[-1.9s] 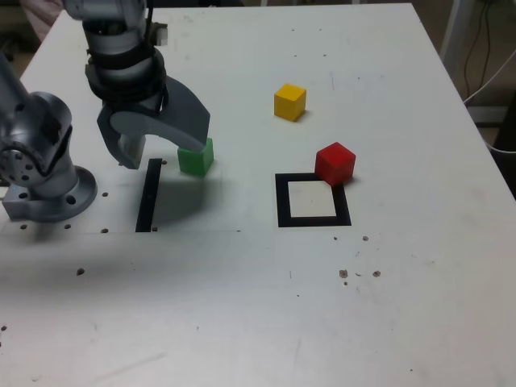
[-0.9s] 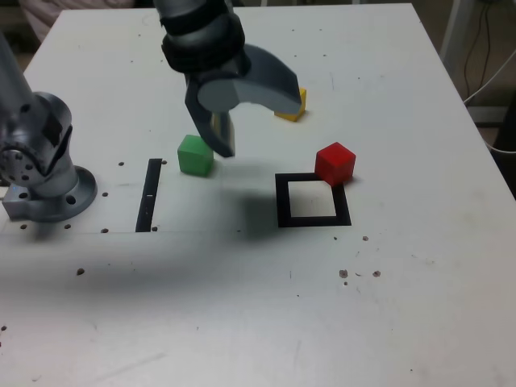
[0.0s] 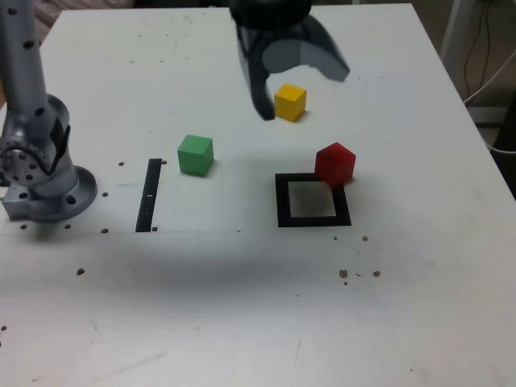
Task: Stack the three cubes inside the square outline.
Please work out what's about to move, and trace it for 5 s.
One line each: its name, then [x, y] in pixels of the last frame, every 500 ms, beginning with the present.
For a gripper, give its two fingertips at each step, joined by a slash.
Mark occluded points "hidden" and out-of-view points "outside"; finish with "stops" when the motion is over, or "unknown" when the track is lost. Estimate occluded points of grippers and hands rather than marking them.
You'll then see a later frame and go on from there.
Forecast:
red cube: [335, 164] [335, 164] [335, 164] [335, 164] [336, 165] [335, 165] [326, 162] [303, 157] [307, 174] [310, 190] [309, 192]
gripper: [340, 96]/[272, 108] [363, 131]/[297, 138] [357, 135]/[294, 143] [360, 155]/[301, 161] [365, 170]/[314, 176] [352, 172]/[316, 176] [337, 172]/[317, 175] [309, 159]/[288, 162] [310, 178]/[289, 178] [323, 197]/[301, 197] [353, 199]/[291, 197]

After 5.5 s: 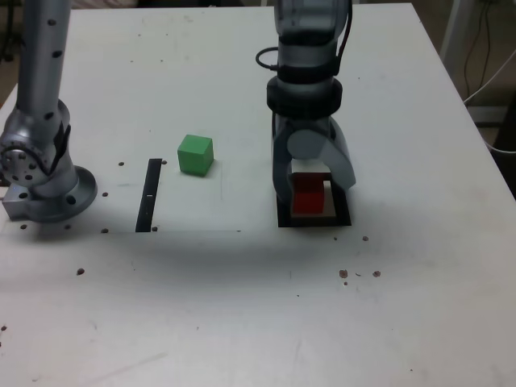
yellow cube: hidden hidden [290, 102] [290, 102] [290, 102] [290, 102] [290, 102] [283, 101] [275, 100] [272, 88] [279, 92]
gripper: [362, 194]/[291, 192] [336, 150]/[264, 145] [319, 87]/[253, 73] [316, 91]/[259, 68] [310, 111]/[258, 86] [312, 117]/[266, 94] [304, 119]/[266, 100] [295, 113]/[270, 102] [284, 111]/[269, 104] [279, 90]/[261, 83] [284, 99]/[268, 95]

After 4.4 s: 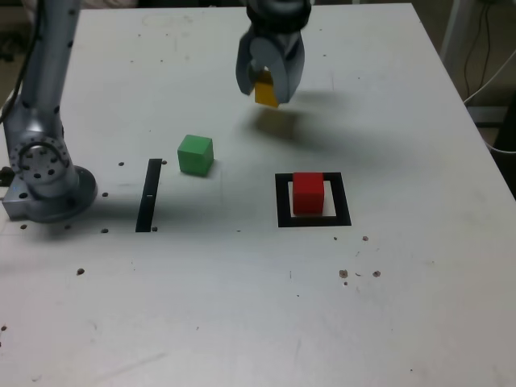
yellow cube: [270, 89] [278, 86] [284, 117] [299, 147] [302, 158] [304, 168] stops
gripper: [278, 100]/[261, 93] [286, 96]/[269, 91] [290, 128]/[274, 124] [305, 157]/[288, 155] [308, 174]/[290, 173] [310, 179]/[292, 177] [316, 179]/[293, 177] [323, 179]/[294, 176] [354, 187]/[287, 178] [360, 178]/[287, 170] [308, 141]/[234, 125]

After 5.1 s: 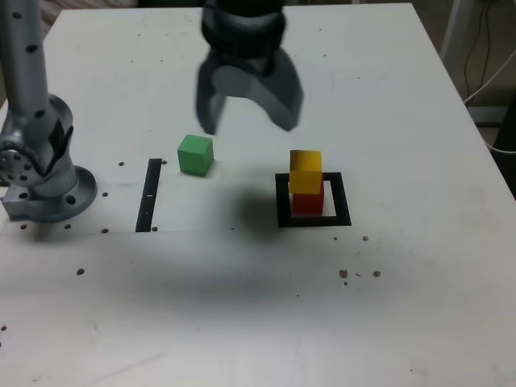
gripper: [289, 142]/[217, 121] [208, 139]/[144, 116] [236, 160]/[174, 139] [235, 181]/[178, 154] [228, 175]/[180, 150] [209, 181]/[174, 159] [213, 164]/[187, 148] [216, 113]/[199, 106] [229, 90]/[210, 83] [233, 116]/[170, 83] [232, 159]/[172, 127]

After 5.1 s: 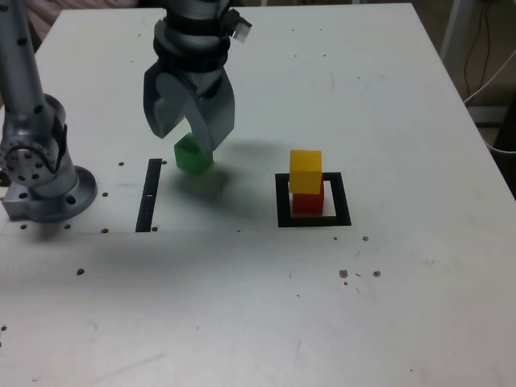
green cube: [193, 153] [193, 153] [193, 153] [193, 153] [193, 153] [193, 153] [193, 153] [190, 153] [187, 152] [199, 132] [222, 101]
gripper: [231, 162]/[172, 129] [225, 171]/[169, 135] [223, 172]/[170, 137] [217, 179]/[166, 145] [225, 176]/[170, 144] [225, 169]/[172, 141] [210, 179]/[165, 150] [205, 175]/[170, 153] [197, 168]/[175, 155] [198, 154]/[181, 144] [216, 117]/[196, 107]

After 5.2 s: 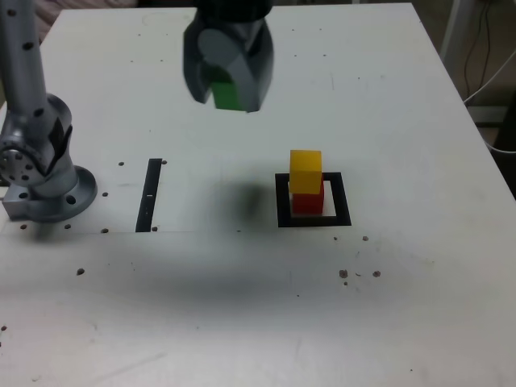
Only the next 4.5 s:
green cube: [231, 88] [255, 104] [280, 120] [288, 128] [292, 139] [301, 145] stops
gripper: [240, 106]/[219, 98] [282, 115]/[258, 109] [292, 138]/[269, 132] [297, 146]/[274, 140] [305, 159]/[277, 151] [321, 164]/[291, 156] [354, 176]/[281, 155] [348, 146]/[270, 130] [276, 128]/[199, 111] [208, 164]/[134, 144]

